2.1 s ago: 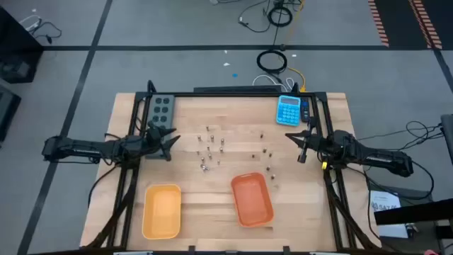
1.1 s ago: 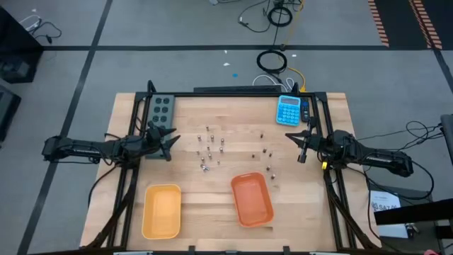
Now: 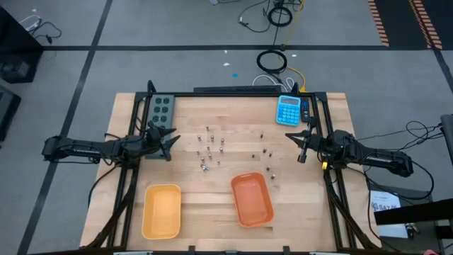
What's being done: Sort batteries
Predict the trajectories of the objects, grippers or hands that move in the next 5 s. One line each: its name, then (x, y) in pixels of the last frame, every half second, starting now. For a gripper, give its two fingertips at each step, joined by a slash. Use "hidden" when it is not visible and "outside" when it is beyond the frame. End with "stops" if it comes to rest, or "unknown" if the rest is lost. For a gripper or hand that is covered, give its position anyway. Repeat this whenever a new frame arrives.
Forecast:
robot's left gripper: (177, 130)/(181, 136) (177, 130)/(181, 136) (176, 128)/(180, 134) (180, 134)/(183, 141) (180, 133)/(183, 140) (180, 132)/(183, 139) (179, 130)/(182, 137) (178, 128)/(181, 134) (178, 125)/(180, 131) (180, 119)/(184, 126) (182, 114)/(185, 122)
robot's right gripper: (285, 134)/(285, 134) (288, 132)/(288, 132) (292, 126)/(292, 126) (292, 127)/(292, 127) (297, 125)/(297, 125) (297, 125)/(297, 125) (297, 125)/(297, 125) (289, 127)/(289, 127) (272, 124)/(273, 121) (266, 119)/(266, 117) (263, 121)/(263, 120)

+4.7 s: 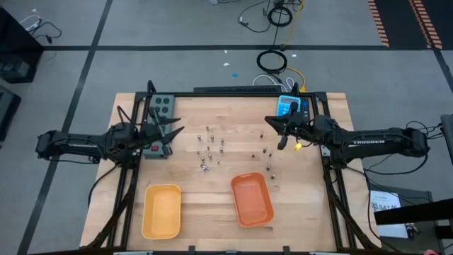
dark cylindrical battery: (262, 135) hidden hidden hidden hidden hidden hidden hidden (258, 183) (259, 185) (260, 187)
robot's left gripper: (182, 118)/(185, 126) (188, 114)/(191, 122) (192, 119)/(195, 127) (192, 126)/(195, 133) (193, 129)/(196, 136) (193, 130)/(196, 137) (193, 130)/(196, 137) (192, 129)/(195, 136) (194, 134)/(197, 140) (196, 137)/(198, 143) (195, 131)/(198, 137)
robot's right gripper: (265, 118)/(265, 117) (258, 119)/(258, 119) (250, 123)/(251, 118) (257, 130)/(259, 124) (258, 132)/(260, 126) (260, 137)/(262, 131) (260, 135)/(260, 134) (255, 143)/(255, 142) (258, 180)/(257, 177) (256, 174)/(256, 166) (269, 148)/(271, 140)

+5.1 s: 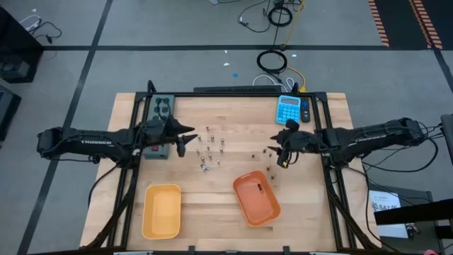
dark cylindrical battery: (265, 150) (265, 150) (265, 150) (264, 149) (259, 144) (255, 134) (253, 126) hidden hidden hidden hidden
robot's right gripper: (268, 145)/(270, 138) (265, 144)/(267, 137) (262, 147)/(265, 140) (263, 151)/(266, 144) (265, 148)/(265, 148) (262, 145)/(263, 143) (266, 141)/(269, 135) (248, 107)/(250, 102) (240, 101)/(243, 97) (244, 101)/(247, 97) (241, 108)/(243, 103)

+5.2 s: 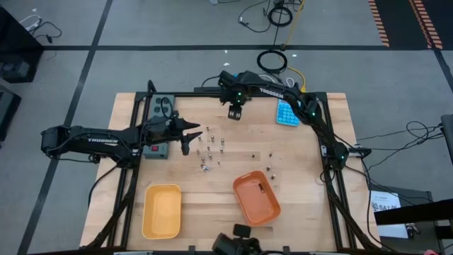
robot's right gripper: (233, 110)/(234, 105) (241, 108)/(242, 103) (243, 109)/(244, 104) (249, 111)/(250, 106) (240, 111)/(241, 106) (237, 105)/(238, 99) (258, 102)/(258, 97) (250, 102)/(250, 97) (258, 113)/(258, 109) (259, 118)/(260, 113) (264, 108)/(264, 104)

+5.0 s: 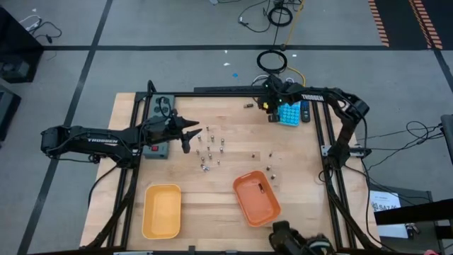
robot's left gripper: (199, 123)/(202, 130) (199, 123)/(202, 130) (199, 123)/(202, 129) (199, 123)/(202, 129) (199, 123)/(202, 130) (199, 123)/(202, 130) (200, 125)/(202, 132) (201, 128)/(202, 135) (203, 135)/(203, 143) (204, 143)/(204, 151) (205, 142)/(204, 150)
robot's right gripper: (264, 108)/(264, 104) (262, 109)/(261, 101) (255, 108)/(255, 99) (250, 109)/(249, 101) (248, 111)/(247, 102) (250, 110)/(249, 103) (236, 110)/(238, 103) (236, 112)/(241, 107) (230, 117)/(234, 112) (234, 113)/(239, 110) (241, 104)/(247, 103)

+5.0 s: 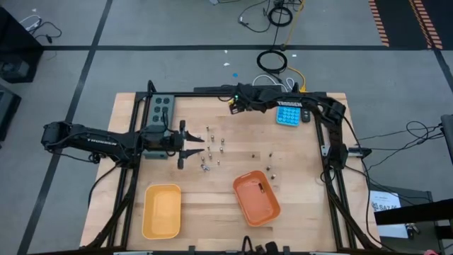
robot's left gripper: (205, 142)/(204, 150) (218, 123)/(219, 130) (235, 108)/(238, 114) (234, 102)/(237, 107) (236, 100)/(239, 105) (242, 96)/(245, 101) (244, 98)/(246, 103) (247, 102)/(249, 107) (244, 97)/(247, 103) (253, 105)/(253, 105) (255, 103)/(255, 103)
robot's right gripper: (241, 105)/(247, 103) (255, 119)/(261, 116) (261, 123)/(265, 119) (263, 125)/(267, 122) (263, 125)/(266, 121) (263, 125)/(266, 121) (262, 121)/(265, 117) (262, 121)/(265, 117) (263, 121)/(266, 117) (268, 120)/(271, 115) (268, 119)/(271, 114)

